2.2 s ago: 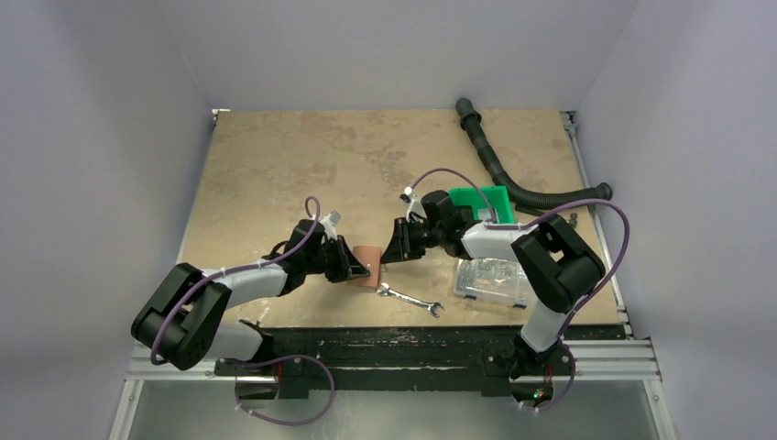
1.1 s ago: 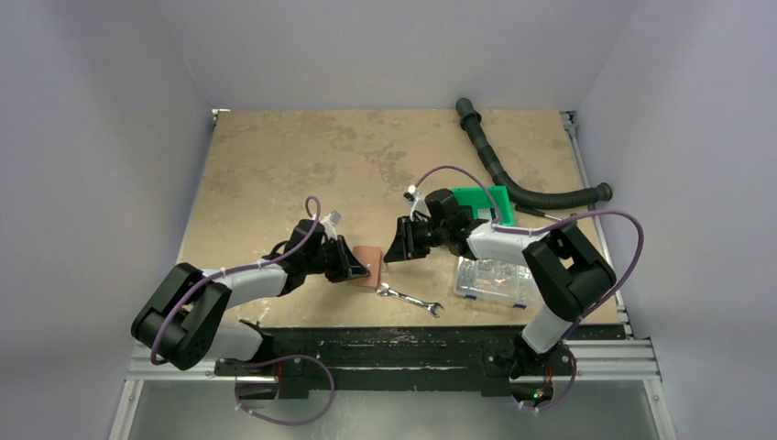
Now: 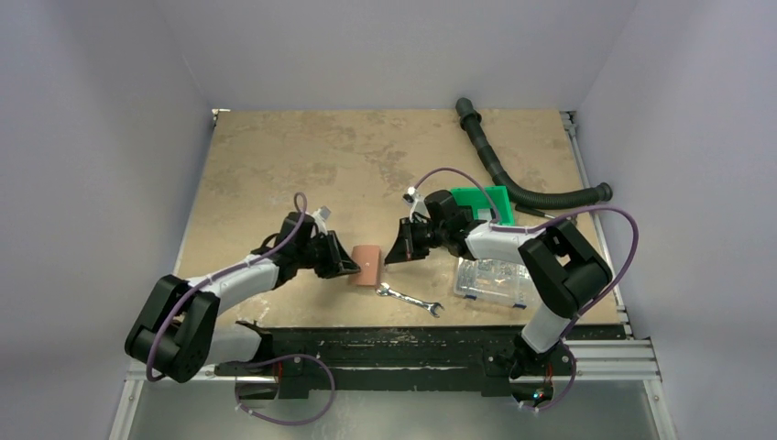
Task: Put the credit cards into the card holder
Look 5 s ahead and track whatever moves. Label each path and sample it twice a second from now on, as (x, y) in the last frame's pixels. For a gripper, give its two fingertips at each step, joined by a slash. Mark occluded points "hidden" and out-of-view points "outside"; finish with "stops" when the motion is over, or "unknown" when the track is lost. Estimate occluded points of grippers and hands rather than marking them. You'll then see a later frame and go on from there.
robot's right gripper: (386, 260)/(386, 260) (386, 260)/(386, 260) (380, 262)/(380, 262) (374, 260)/(374, 260) (370, 262)/(370, 262) (371, 242)/(376, 243) (378, 256)/(389, 256) (380, 261)/(386, 260) (381, 261)/(385, 260) stops

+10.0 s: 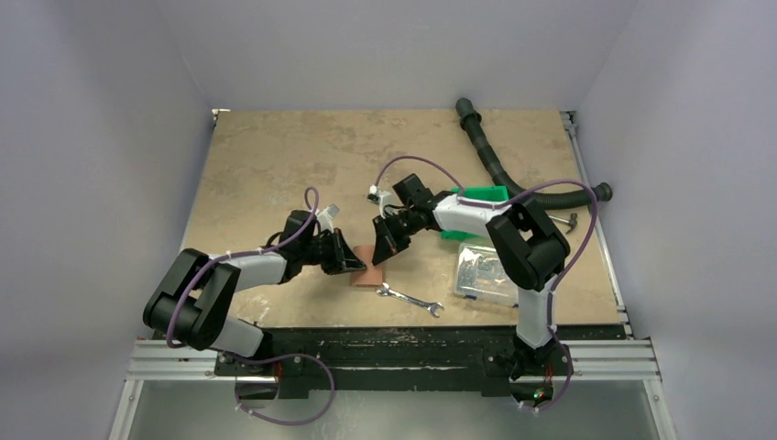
robot's left gripper: (364, 267)/(365, 267) (365, 268)/(366, 268) (365, 268)/(366, 268) (365, 268)/(366, 268) (365, 268)/(366, 268) (365, 268)/(366, 268) (365, 268)/(366, 268) (365, 268)/(366, 268) (365, 269)/(365, 268) (363, 275)/(364, 274) (364, 249)/(364, 248)

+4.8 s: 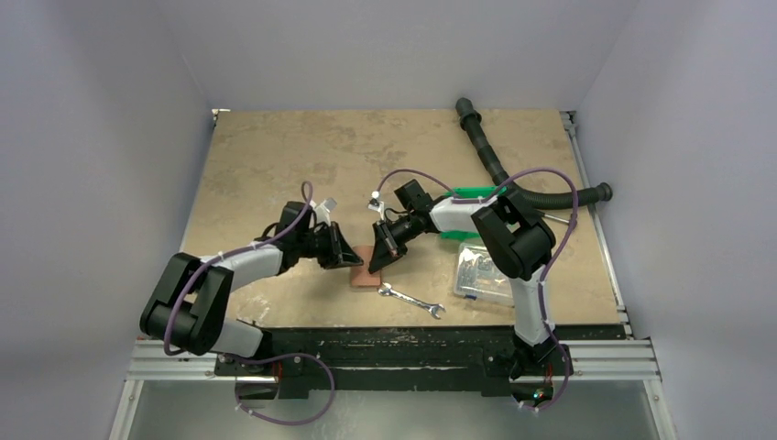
robot's right gripper: (371, 270)/(371, 270) (373, 265)/(376, 264) (359, 246)/(376, 240) (378, 252)/(389, 247) (379, 252)/(386, 249) (381, 256)/(385, 255) (383, 256)/(383, 256) (377, 258)/(377, 258) stops

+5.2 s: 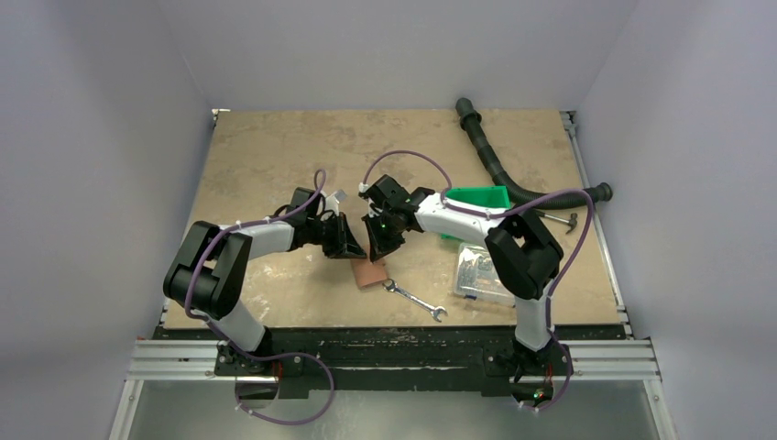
robot's left gripper: (364, 255)/(365, 255) (364, 255)/(365, 255) (364, 256)/(364, 255) (364, 256)/(364, 255) (363, 256)/(364, 256) (362, 256)/(363, 256) (362, 256)/(363, 256) (362, 256)/(363, 256) (361, 255)/(362, 255) (350, 239)/(360, 237) (336, 239)/(355, 236)
robot's right gripper: (373, 259)/(373, 259) (371, 260)/(371, 260) (371, 261)/(371, 261) (370, 263)/(370, 263) (369, 266)/(369, 266) (368, 266)/(368, 266) (370, 267)/(370, 267) (370, 269)/(370, 269) (360, 268)/(372, 264) (383, 247)/(400, 242) (371, 265)/(386, 262)

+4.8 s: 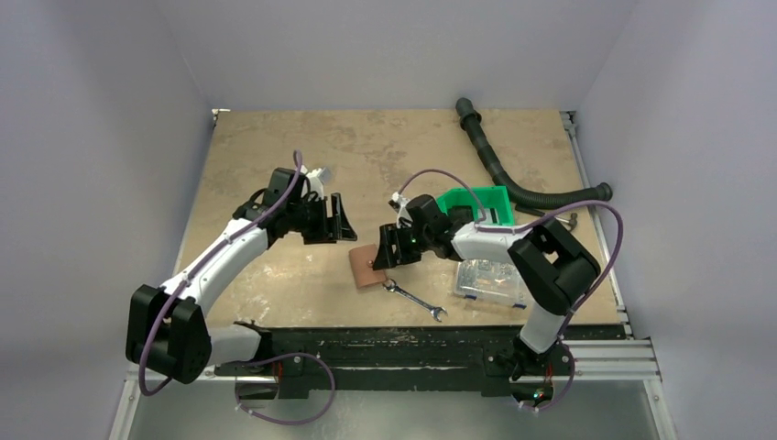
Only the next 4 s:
brown leather card holder: (369, 266) (345, 264) (335, 263) (334, 263) (334, 263) hidden hidden (246, 153) (246, 153)
robot's left gripper: (337, 239)/(356, 236) (327, 238)/(345, 235) (329, 263)/(346, 254) (332, 260)/(363, 253) (317, 267)/(350, 261) (300, 243)/(323, 236) (241, 160)/(260, 153) (236, 158)/(265, 148) (230, 79)/(270, 74)
robot's right gripper: (374, 267)/(389, 263) (355, 263)/(361, 262) (358, 239)/(378, 237) (381, 247)/(401, 241) (393, 252)/(413, 246) (398, 243)/(418, 236) (398, 247)/(417, 241) (407, 244)/(427, 238) (446, 176)/(479, 170)

